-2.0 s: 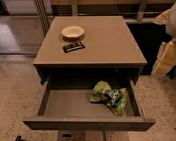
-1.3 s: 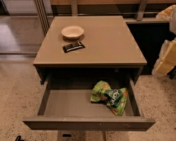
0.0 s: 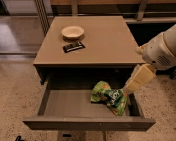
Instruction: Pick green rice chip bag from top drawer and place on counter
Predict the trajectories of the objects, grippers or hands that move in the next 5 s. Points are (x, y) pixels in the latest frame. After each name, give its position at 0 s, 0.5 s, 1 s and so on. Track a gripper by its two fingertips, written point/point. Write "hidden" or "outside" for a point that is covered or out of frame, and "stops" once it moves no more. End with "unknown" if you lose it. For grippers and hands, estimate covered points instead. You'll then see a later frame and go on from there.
robot gripper: (125, 91)/(136, 50) (124, 94)/(134, 54) (119, 101)/(131, 63) (114, 111)/(128, 74) (110, 116)/(125, 82) (107, 113)/(120, 82) (102, 108)/(115, 79) (102, 107)/(116, 80) (106, 108)/(119, 83) (106, 108)/(117, 85) (106, 106)/(115, 89)

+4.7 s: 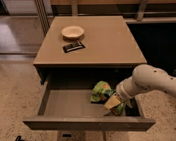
green rice chip bag: (110, 97) (108, 98) (106, 99) (104, 99) (105, 97) (106, 93) (108, 88) (108, 85) (108, 78) (109, 65) (112, 58)
robot gripper: (106, 108)/(117, 86) (106, 105)/(114, 90) (107, 103)/(112, 93) (108, 101)/(110, 96) (108, 99)/(112, 92) (111, 94)/(114, 86) (114, 90)/(116, 80) (115, 87)/(118, 77) (115, 79)/(118, 69) (115, 66)/(118, 56) (116, 58)/(120, 50)

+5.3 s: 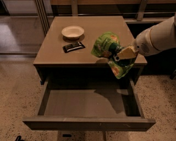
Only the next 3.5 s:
green rice chip bag: (114, 54) (114, 51) (113, 48) (113, 40) (114, 41) (114, 41) (116, 41) (120, 50)
robot gripper: (117, 55)/(122, 49) (117, 52)/(121, 45) (116, 48)/(121, 42) (115, 41)/(120, 35) (114, 42)/(119, 36) (115, 42)/(120, 36) (116, 41)/(122, 35) (110, 44)/(128, 33)

